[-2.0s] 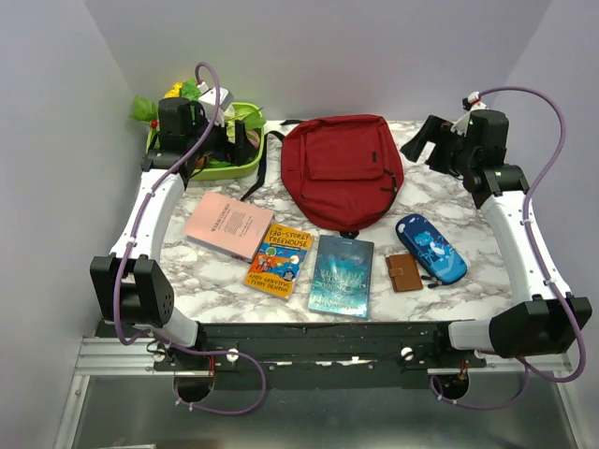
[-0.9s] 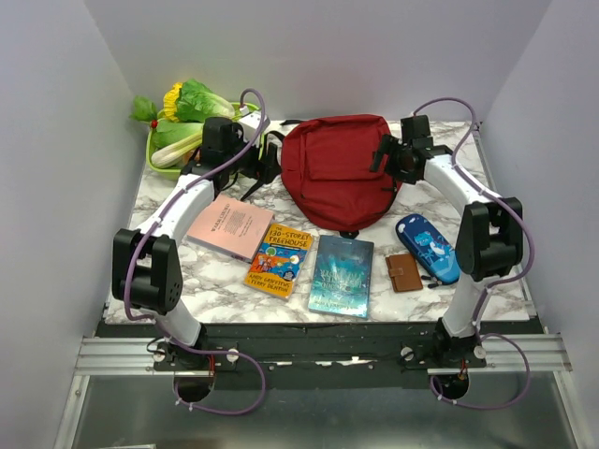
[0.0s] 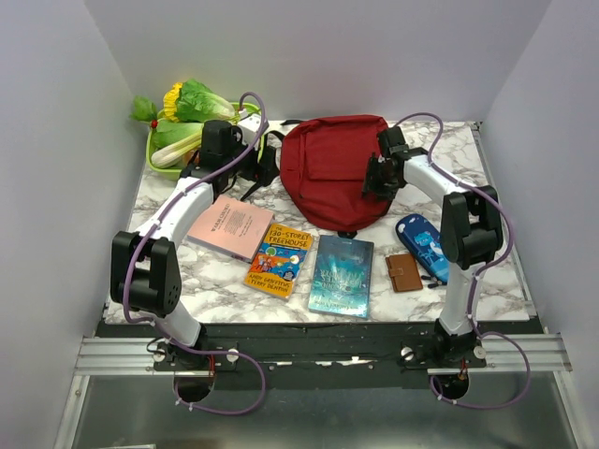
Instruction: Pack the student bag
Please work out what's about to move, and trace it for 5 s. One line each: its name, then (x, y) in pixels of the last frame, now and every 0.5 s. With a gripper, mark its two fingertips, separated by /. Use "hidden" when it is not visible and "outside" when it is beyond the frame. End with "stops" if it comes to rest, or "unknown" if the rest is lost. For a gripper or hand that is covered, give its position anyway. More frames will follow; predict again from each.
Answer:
red backpack: (339, 172) (339, 172) (340, 172) (341, 173) (343, 173) (336, 172) (314, 175) (315, 196) (312, 198) (313, 200) (323, 211)
robot's left gripper: (254, 158)/(278, 171) (255, 158)/(279, 171) (283, 166)/(303, 178) (285, 180)/(307, 192) (289, 194)/(296, 197) (306, 161)/(306, 161) (287, 154)/(287, 154) (272, 185)/(285, 198) (284, 165)/(299, 185) (296, 154)/(312, 172) (330, 161)/(345, 176)
robot's right gripper: (362, 197)/(375, 200) (367, 194)/(367, 194) (370, 188)/(389, 192) (375, 189)/(395, 193) (379, 188)/(396, 192) (383, 187)/(398, 190) (390, 187)/(404, 190) (376, 195)/(392, 198) (359, 208)/(375, 210) (366, 217)/(366, 217) (373, 233)/(373, 233)

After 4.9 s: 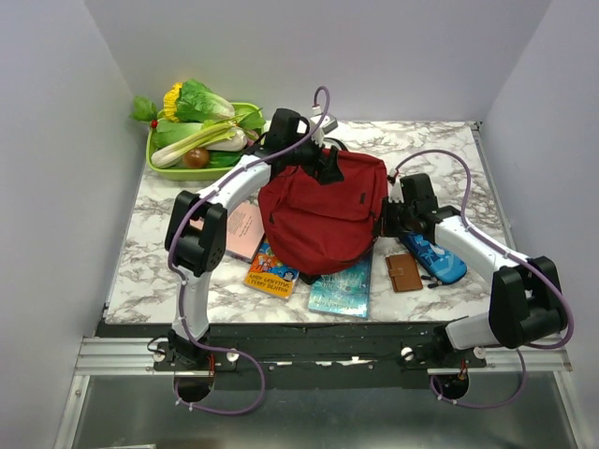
robot's left gripper: (327, 161)/(342, 176) (351, 186)/(363, 198) (353, 196)/(365, 205) (357, 196)/(366, 203) (357, 202)/(363, 206) (363, 203)/(368, 207) (360, 202)/(368, 208) (361, 209)/(361, 209) (354, 194)/(354, 194) (343, 191)/(343, 191) (344, 196)/(344, 196)
robot's right gripper: (373, 231)/(373, 231) (373, 239)/(373, 239) (367, 242)/(367, 242) (365, 242)/(365, 242) (363, 243)/(363, 243) (362, 242)/(362, 242) (362, 243)/(362, 243) (363, 244)/(363, 244) (367, 242)/(367, 242) (356, 217)/(373, 217) (352, 217)/(365, 217)

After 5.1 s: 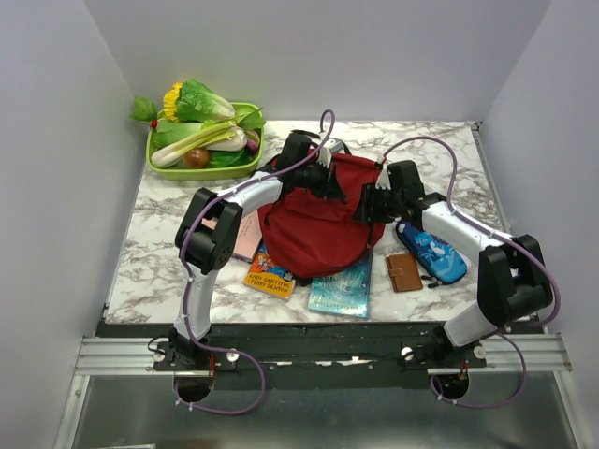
robot's left gripper: (344, 195)/(344, 195) (345, 194)/(345, 194) (345, 195)/(345, 195) (305, 180)/(305, 180) (298, 162)/(310, 169) (333, 183)/(341, 195) (320, 201)/(323, 216) (315, 210)/(317, 225) (323, 179)/(330, 192) stops
robot's right gripper: (352, 218)/(365, 218) (355, 220)/(356, 220) (361, 222)/(361, 222) (365, 227)/(365, 227) (356, 220)/(369, 220) (362, 221)/(376, 220) (372, 234)/(389, 234) (361, 198)/(376, 199) (341, 206)/(352, 205) (334, 213)/(348, 212) (333, 223)/(341, 222)

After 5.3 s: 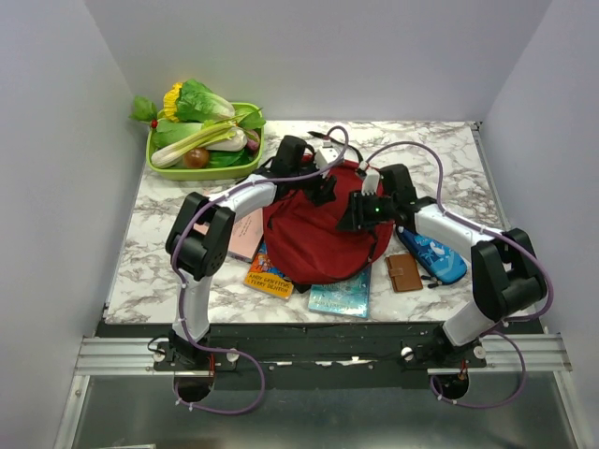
robot's left gripper: (326, 183)/(334, 197) (322, 198)/(327, 215) (327, 200)/(328, 220) (330, 203)/(329, 222) (333, 216)/(333, 217) (337, 205)/(337, 205) (332, 205)/(334, 212) (336, 206)/(339, 223) (341, 204)/(343, 226) (346, 220)/(346, 220) (344, 201)/(344, 201)
robot's right gripper: (335, 228)/(342, 227) (339, 239)/(345, 238) (340, 239)/(346, 238) (341, 239)/(346, 238) (344, 240)/(349, 239) (347, 242)/(353, 241) (348, 241)/(358, 240) (348, 245)/(356, 244) (347, 245)/(356, 244) (353, 252)/(361, 252) (354, 251)/(363, 251)

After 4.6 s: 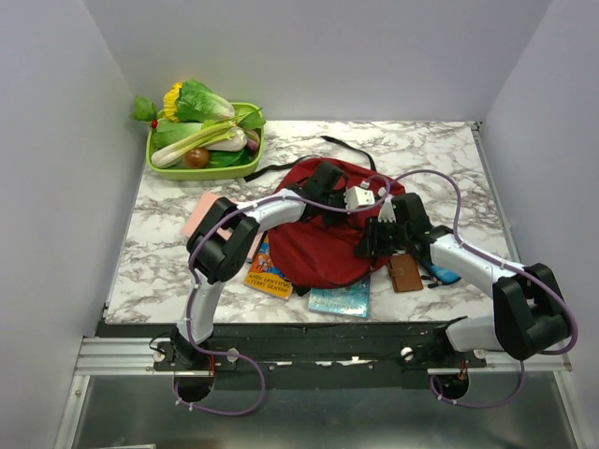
red backpack: (333, 223) (330, 219) (329, 218) (328, 218) (325, 218) (320, 228) (319, 230) (318, 229) (316, 230) stops
brown leather wallet: (403, 272) (403, 272) (403, 272) (403, 272) (403, 272) (395, 267) (389, 268) (388, 268) (379, 262) (370, 262) (374, 264)
pink book: (228, 225) (228, 225) (228, 225) (228, 225) (228, 225) (228, 225) (228, 225) (228, 225) (223, 226) (215, 225) (215, 225)
orange Treehouse book: (279, 260) (279, 260) (279, 260) (279, 260) (279, 260) (278, 261) (278, 261) (278, 261) (274, 262) (266, 260) (266, 260)
teal book: (342, 276) (342, 276) (342, 276) (342, 276) (342, 276) (341, 276) (341, 276) (341, 276) (332, 274) (320, 276) (320, 276)
robot's left gripper: (345, 220)/(345, 220) (345, 192)/(345, 192) (338, 184)/(338, 184) (335, 184)/(335, 184) (329, 189)/(329, 189) (320, 199)/(320, 199) (321, 201)/(321, 201) (328, 193)/(328, 193) (326, 196)/(326, 196) (323, 201)/(323, 201) (323, 203)/(323, 203)
robot's right gripper: (353, 253)/(362, 252) (355, 248)/(363, 248) (380, 249)/(404, 253) (393, 274)/(423, 285) (388, 271)/(417, 281) (382, 270)/(401, 277) (385, 273)/(385, 273) (385, 273)/(409, 284) (377, 260)/(393, 272) (369, 257)/(377, 265) (365, 272)/(374, 280)

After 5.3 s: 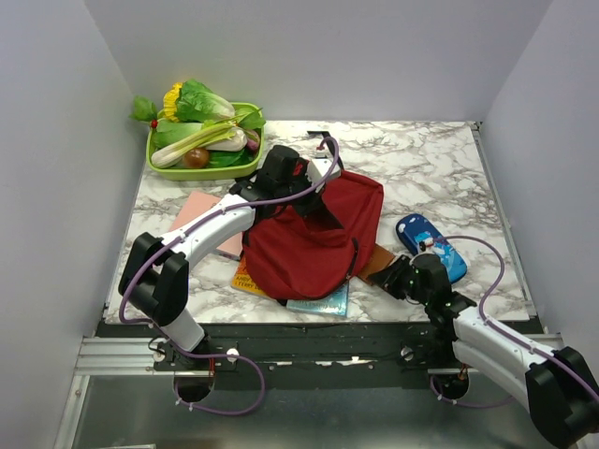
brown leather wallet: (376, 265) (381, 244) (359, 231) (322, 235) (325, 226) (327, 210) (332, 213) (334, 219) (333, 222) hidden hidden
robot's left gripper: (323, 203)/(323, 203) (328, 192)/(328, 192) (337, 192)/(337, 192) (337, 193)/(337, 193) (332, 197)/(332, 197) (329, 202)/(329, 202) (333, 205)/(333, 205) (303, 176)/(312, 185) (299, 205)/(304, 216) (301, 204)/(304, 217) (297, 211)/(298, 219)
robot's right gripper: (369, 277)/(372, 279) (384, 251)/(384, 251) (353, 247)/(353, 247) (328, 248)/(328, 248) (331, 241)/(331, 241) (339, 214)/(339, 214) (340, 215)/(356, 219) (340, 199)/(354, 199) (345, 242)/(348, 241) (337, 235)/(337, 235) (341, 210)/(341, 210)

